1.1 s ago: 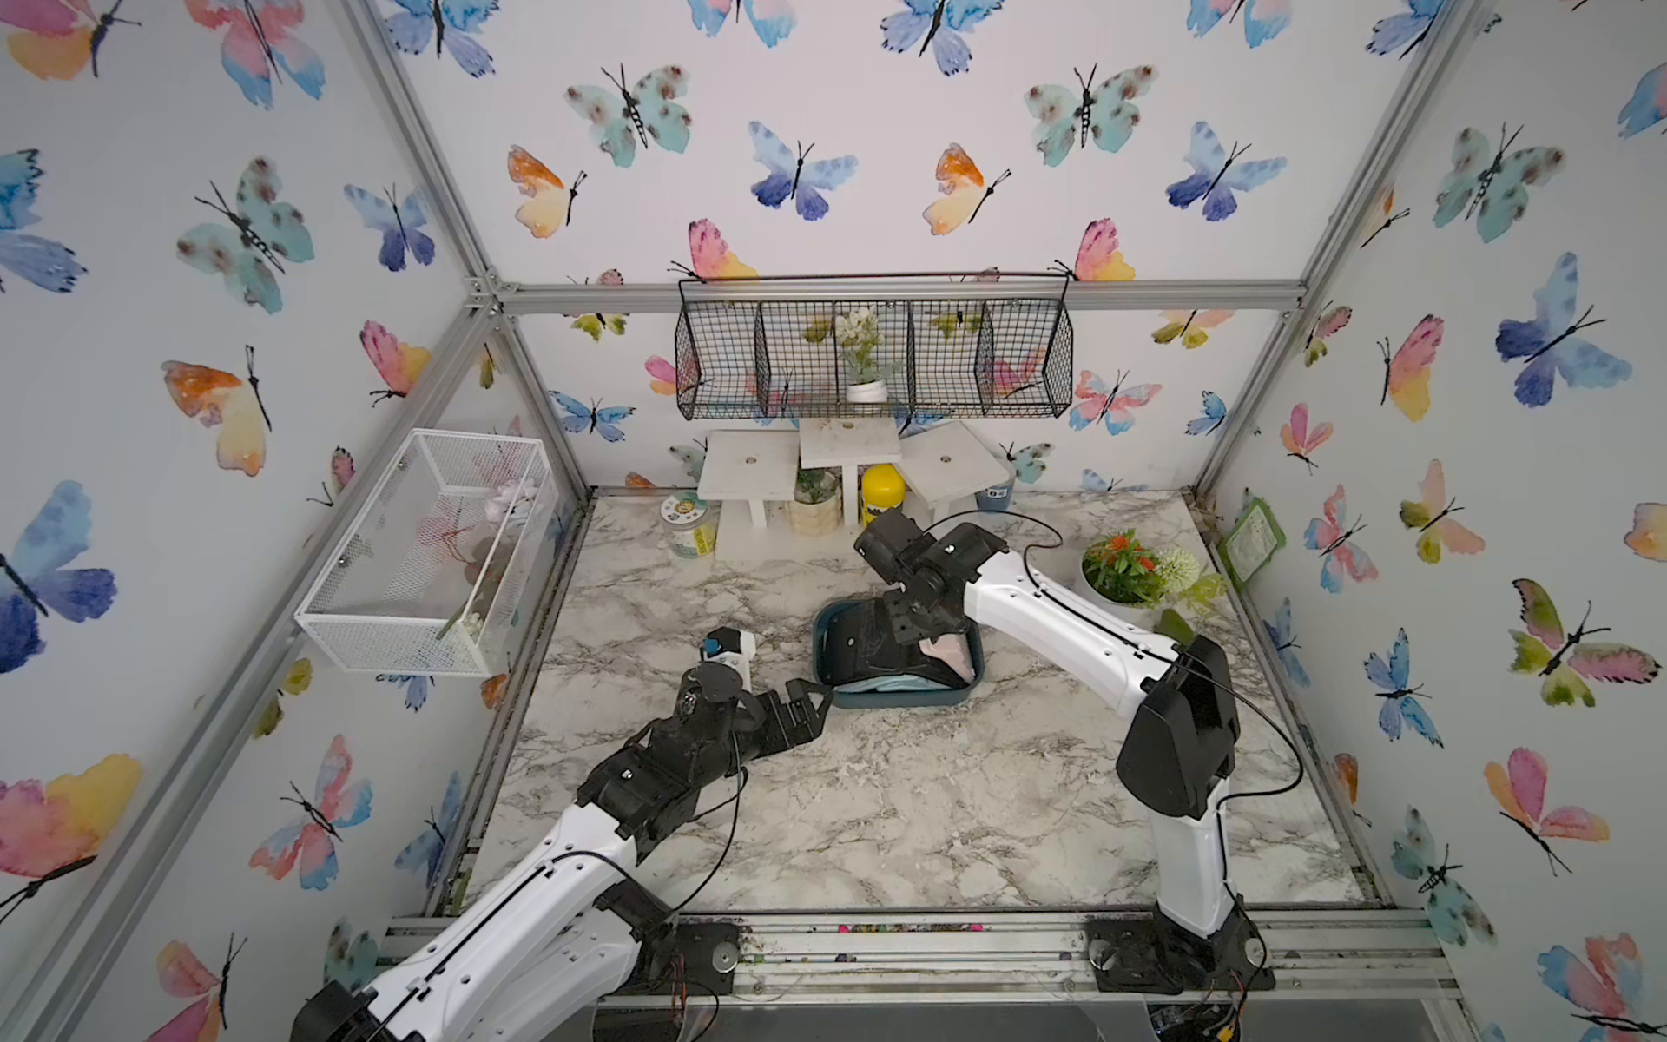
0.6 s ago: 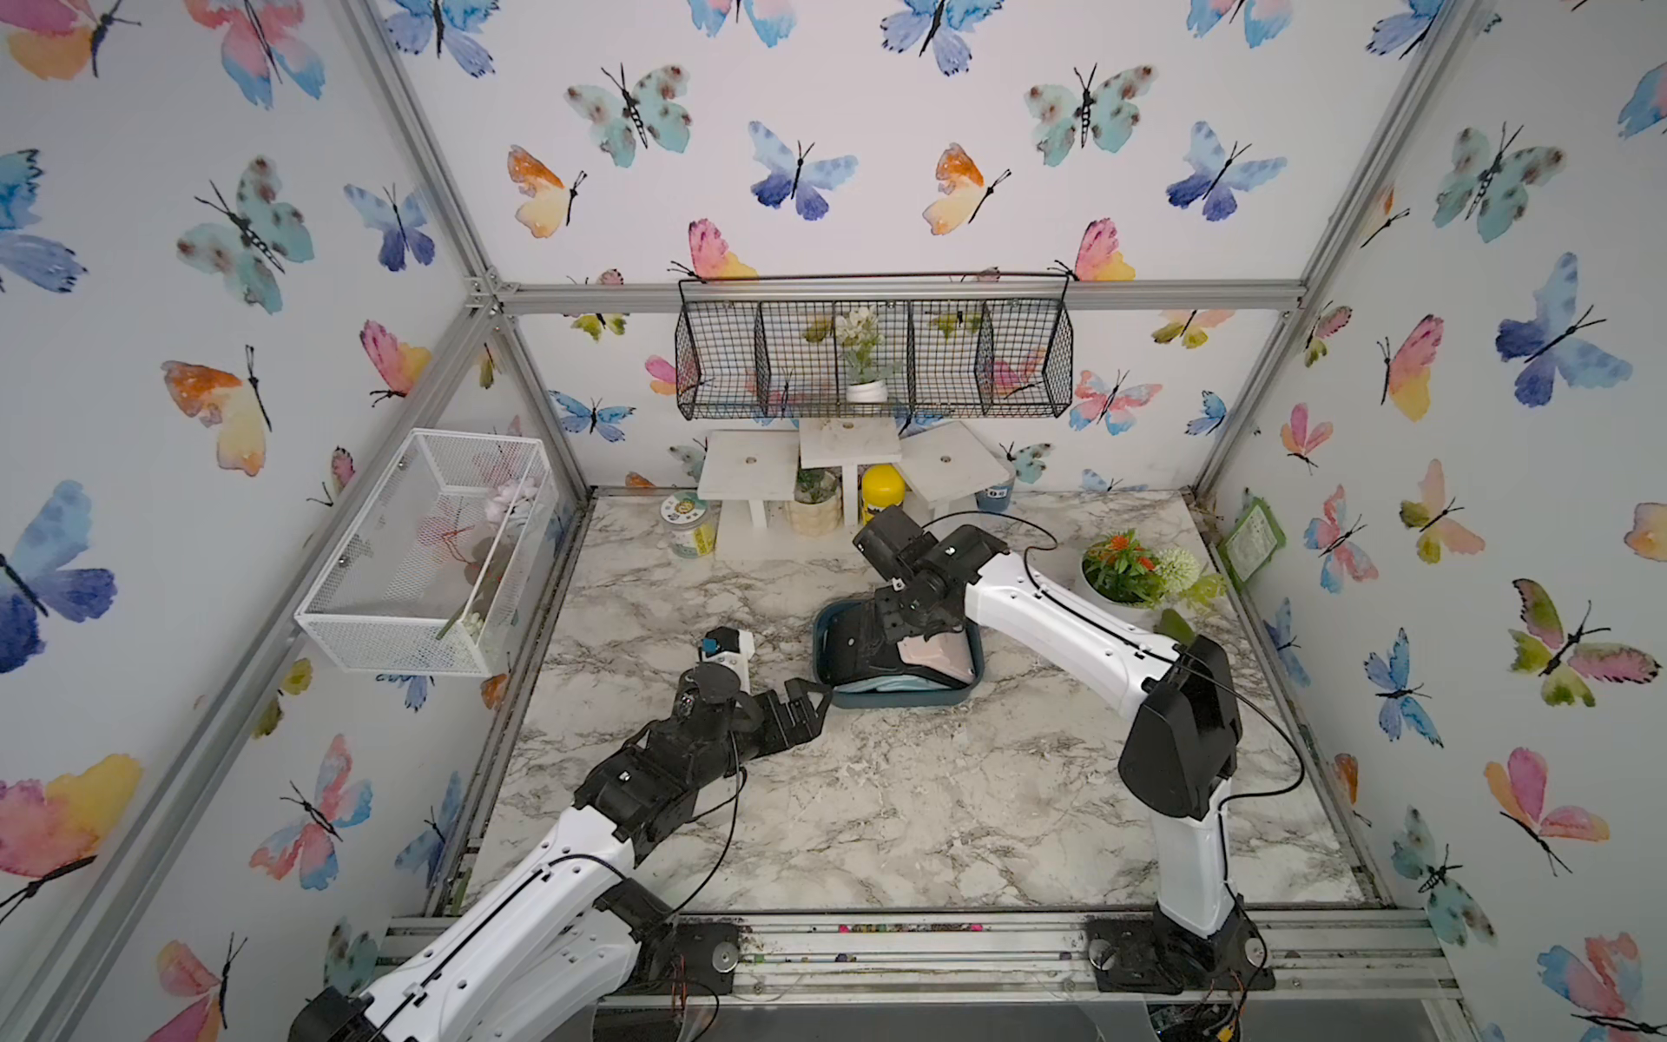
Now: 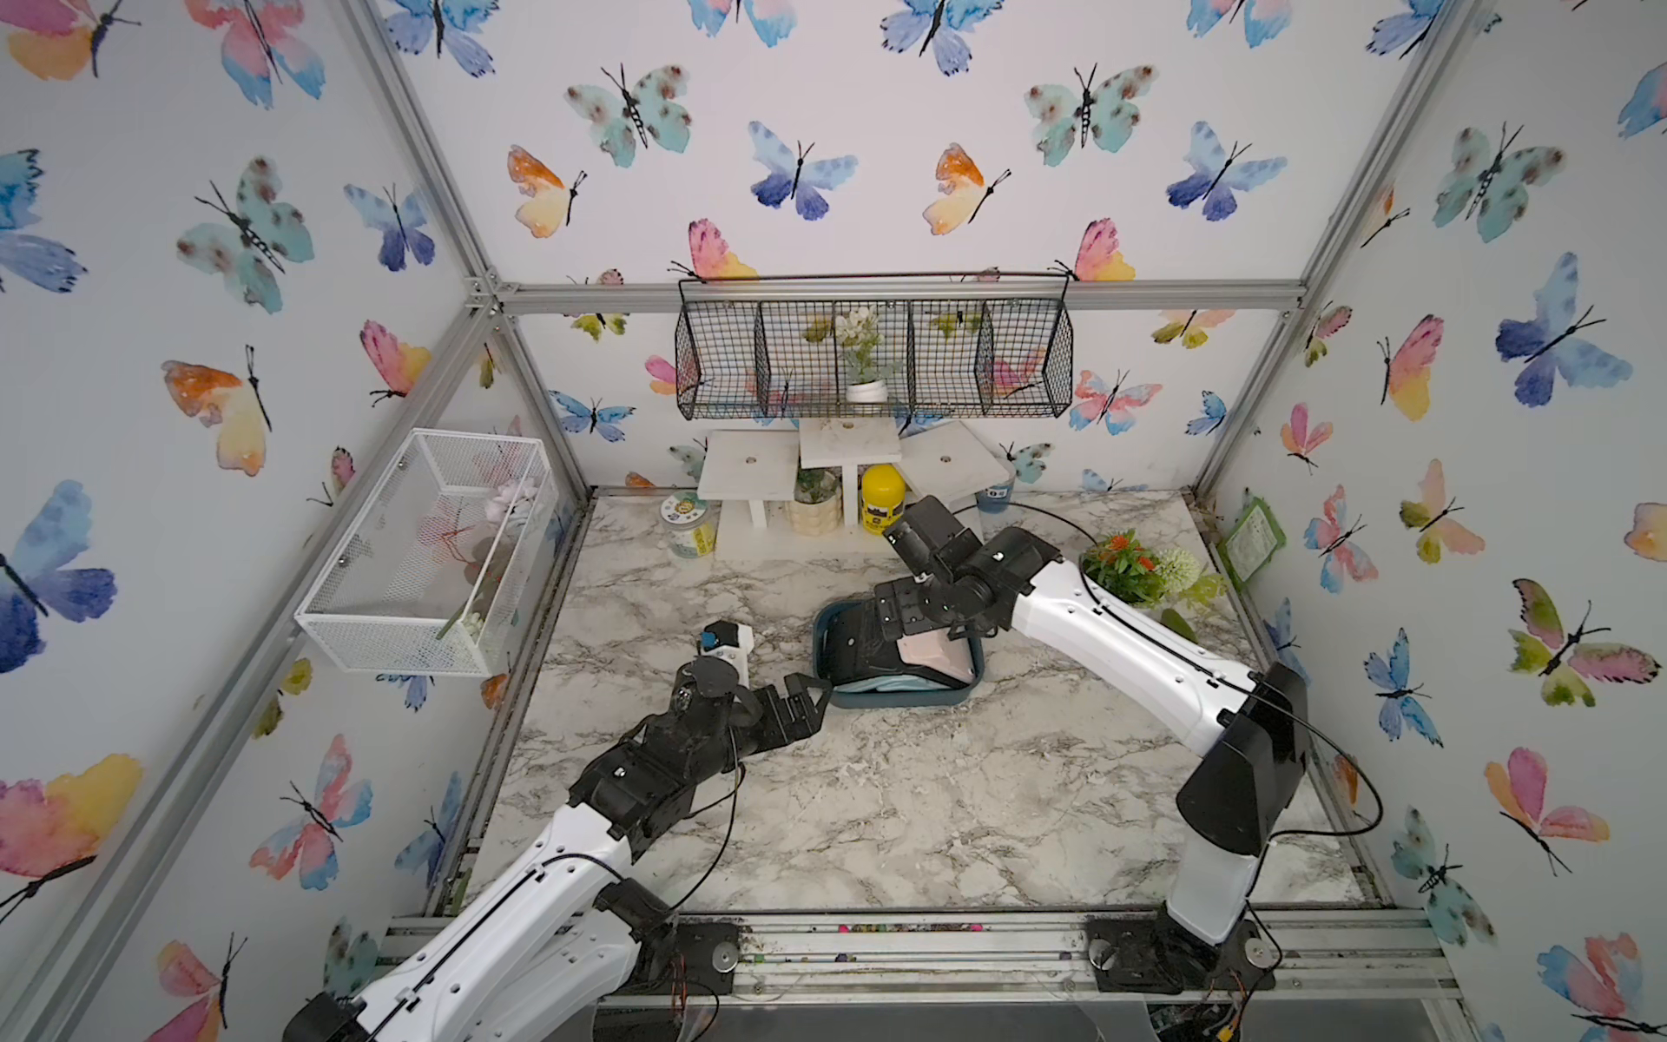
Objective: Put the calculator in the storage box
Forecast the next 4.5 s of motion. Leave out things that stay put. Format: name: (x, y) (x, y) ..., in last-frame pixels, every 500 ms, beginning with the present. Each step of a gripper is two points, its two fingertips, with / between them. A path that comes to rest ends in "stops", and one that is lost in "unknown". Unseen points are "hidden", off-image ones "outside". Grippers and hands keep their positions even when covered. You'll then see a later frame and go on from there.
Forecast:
robot's left gripper: (776, 706)/(831, 689) (738, 680)/(798, 665) (691, 680)/(755, 665) (683, 694)/(750, 674) (646, 699)/(714, 671) (602, 695)/(671, 664) (586, 689)/(654, 660) (608, 666)/(676, 648) (639, 647)/(705, 642) (643, 640)/(709, 637)
robot's right gripper: (886, 609)/(953, 596) (926, 612)/(996, 598) (979, 652)/(1047, 630) (1023, 674)/(1095, 654) (1041, 676)/(1117, 662) (1093, 654)/(1168, 660) (1109, 653)/(1180, 667) (1101, 641)/(1172, 652) (1100, 623)/(1168, 631) (1095, 624)/(1162, 630)

